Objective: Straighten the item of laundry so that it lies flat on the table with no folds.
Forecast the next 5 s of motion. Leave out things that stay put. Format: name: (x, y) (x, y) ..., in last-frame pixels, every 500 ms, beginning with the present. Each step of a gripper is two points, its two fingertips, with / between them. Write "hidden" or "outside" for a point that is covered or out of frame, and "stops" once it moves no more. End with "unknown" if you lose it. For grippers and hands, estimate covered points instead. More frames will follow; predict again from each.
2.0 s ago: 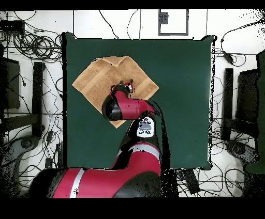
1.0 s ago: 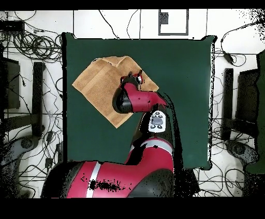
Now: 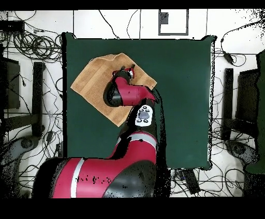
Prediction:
gripper: (124, 64)/(132, 63) (123, 64)/(131, 63) (123, 61)/(130, 60) (122, 53)/(129, 52) (119, 47)/(127, 46) (112, 47)/(119, 47) (110, 55)/(118, 54) (113, 56)/(120, 55) (112, 52)/(120, 51) (112, 48)/(121, 47) (114, 52)/(122, 51)

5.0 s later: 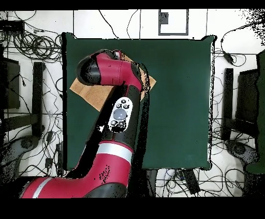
orange towel: (113, 86) (113, 86) (113, 86) (113, 86) (113, 86) (113, 86) (113, 86) (113, 86) (112, 85) (106, 79) (103, 76)
gripper: (113, 50)/(122, 49) (115, 57)/(123, 56) (116, 62)/(124, 61) (116, 62)/(124, 61) (117, 65)/(125, 64) (118, 71)/(126, 70) (121, 72)/(128, 71) (121, 70)/(128, 70) (119, 69)/(127, 69) (108, 62)/(116, 61) (103, 58)/(111, 58)

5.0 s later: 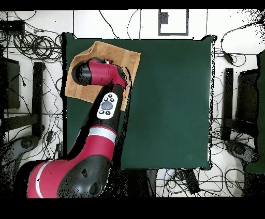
orange towel: (103, 76) (103, 76) (103, 76) (104, 77) (104, 77) (104, 78) (106, 80) (108, 84) (112, 88) (113, 90) (115, 91)
gripper: (103, 58)/(111, 58) (103, 59)/(111, 60) (110, 66)/(118, 67) (113, 73)/(121, 74) (114, 75)/(122, 75) (115, 76)/(122, 76) (116, 78)/(123, 77) (119, 84)/(126, 83) (122, 89)/(130, 88) (125, 91)/(132, 90) (127, 92)/(134, 90)

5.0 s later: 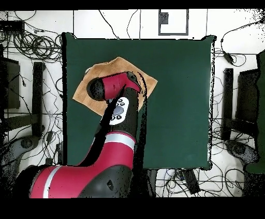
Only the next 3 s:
orange towel: (115, 91) (119, 93) (121, 93) (127, 95) (138, 95) (162, 86) (181, 78)
gripper: (127, 92)/(134, 90) (130, 94)/(137, 92) (132, 94)/(138, 92) (139, 96)/(145, 94) (148, 96)/(155, 94) (169, 88)/(177, 87) (198, 75)/(206, 74)

